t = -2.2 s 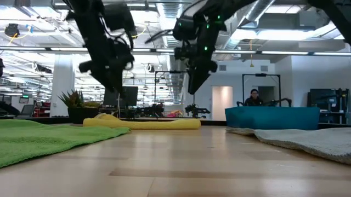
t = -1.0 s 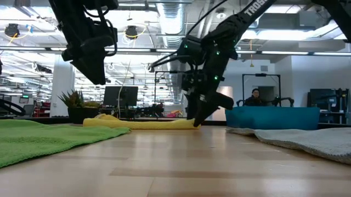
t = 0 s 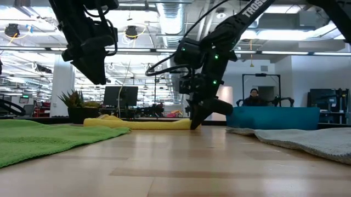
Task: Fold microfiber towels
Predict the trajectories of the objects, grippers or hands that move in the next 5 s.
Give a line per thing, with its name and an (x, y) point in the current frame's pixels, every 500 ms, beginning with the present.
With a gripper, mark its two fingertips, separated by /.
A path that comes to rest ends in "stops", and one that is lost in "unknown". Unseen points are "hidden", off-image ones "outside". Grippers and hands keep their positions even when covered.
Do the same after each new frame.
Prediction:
yellow microfiber towel: (141, 124) (150, 120) (152, 117) (150, 115) (146, 109) (140, 107) (146, 111) (145, 111) (144, 113) (133, 108) (133, 108)
robot's left gripper: (98, 84)/(103, 84) (98, 84)/(103, 85) (97, 92)/(101, 92) (92, 114)/(95, 114) (88, 128)/(90, 129) (99, 128)/(101, 129) (106, 119)/(110, 116) (102, 116)/(104, 115) (101, 102)/(105, 99) (93, 72)/(98, 67) (94, 61)/(98, 55)
robot's right gripper: (195, 131)/(194, 131) (191, 111)/(191, 111) (179, 99)/(179, 99) (173, 96)/(173, 95) (163, 78)/(163, 78) (146, 66)/(146, 66) (153, 80)/(153, 80) (154, 74)/(154, 73) (146, 84)/(146, 84) (131, 77)/(131, 77) (132, 78)/(131, 77)

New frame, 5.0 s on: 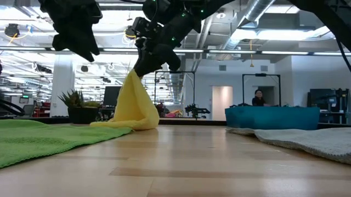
yellow microfiber towel: (133, 108) (130, 111) (126, 118) (128, 124) (128, 124) (128, 124) (128, 124) (128, 124) (126, 121) stops
robot's left gripper: (94, 61)/(98, 55) (93, 61)/(97, 56) (92, 62)/(96, 56) (87, 76)/(93, 72) (107, 91)/(114, 85) (112, 120)/(118, 115) (112, 125)/(117, 121) (111, 124)/(113, 122) (117, 111)/(117, 111) (121, 108)/(121, 108) (123, 106)/(124, 107)
robot's right gripper: (132, 78)/(131, 77) (131, 77)/(128, 75) (133, 77)/(130, 75) (161, 81)/(161, 85) (164, 72)/(162, 77) (168, 63)/(166, 68) stops

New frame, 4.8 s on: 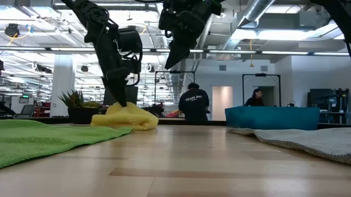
robot's left gripper: (124, 107)/(124, 107) (123, 106)/(124, 107) (114, 93)/(117, 93) (104, 73)/(108, 70) (96, 75)/(99, 72) stops
robot's right gripper: (169, 63)/(167, 68) (168, 63)/(167, 68) (178, 78)/(178, 84) (156, 78)/(164, 88) (160, 96)/(152, 92) (150, 114)/(143, 105) (157, 128)/(148, 118) (146, 130)/(139, 119) (143, 131)/(141, 128) (144, 127)/(144, 127) (146, 111)/(146, 111)

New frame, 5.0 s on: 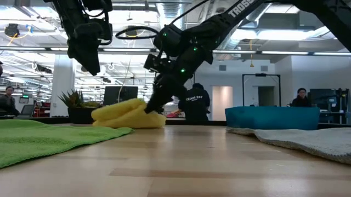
yellow microfiber towel: (128, 115) (143, 97) (168, 80) (212, 72) (248, 76) (255, 87) (251, 97) (249, 98) (250, 105) (251, 107) (252, 108)
robot's left gripper: (96, 75)/(98, 73) (96, 75)/(98, 73) (99, 74)/(101, 72) (115, 66)/(119, 63) (122, 64)/(125, 60) (138, 54)/(139, 49) stops
robot's right gripper: (146, 111)/(146, 111) (151, 80)/(151, 80) (172, 55)/(172, 55) (213, 53)/(213, 53) (247, 53)/(247, 53) (251, 66)/(251, 66) (246, 77)/(246, 77) (245, 81)/(245, 81) (251, 93)/(251, 93) (254, 99)/(254, 99) (257, 102)/(256, 101)

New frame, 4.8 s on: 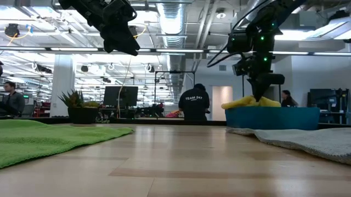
gray microfiber towel: (307, 141) (307, 141) (307, 141) (307, 141) (307, 141) (307, 141) (298, 140) (289, 139) (261, 136) stops
robot's left gripper: (138, 54)/(139, 50) (138, 54)/(139, 50) (137, 55)/(139, 50) (137, 55)/(139, 50) (144, 53)/(147, 46) (143, 48)/(145, 41) (137, 45)/(136, 36) (133, 46)/(133, 38) (134, 48)/(136, 40) (133, 49)/(134, 41) (146, 52)/(148, 44)
robot's right gripper: (256, 101)/(256, 101) (257, 102)/(255, 100) (259, 100)/(254, 96) (252, 66)/(252, 63) (289, 49)/(280, 52) (315, 58)/(296, 68) (295, 120)/(278, 120) (261, 135)/(249, 133) (198, 122)/(196, 120) (248, 84)/(236, 87) outside/(317, 89)

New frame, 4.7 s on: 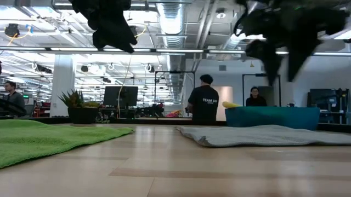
gray microfiber towel: (260, 136) (260, 136) (260, 136) (260, 136) (260, 136) (261, 136) (264, 134) (257, 128) (248, 119) (244, 113) (244, 114)
robot's left gripper: (133, 51)/(136, 44) (161, 48)/(164, 40) (195, 54)/(202, 46) (195, 52)/(202, 42) (194, 52)/(201, 42) (194, 52)/(201, 42) (190, 55)/(197, 44) (192, 57)/(197, 49) (206, 84)/(212, 79) (203, 109)/(212, 109) (202, 115)/(213, 112)
robot's right gripper: (291, 80)/(271, 84) outside/(339, 90) outside outside outside outside outside (300, 88)/(300, 88) (269, 72)/(269, 72) (259, 67)/(259, 67) (258, 69)/(258, 69)

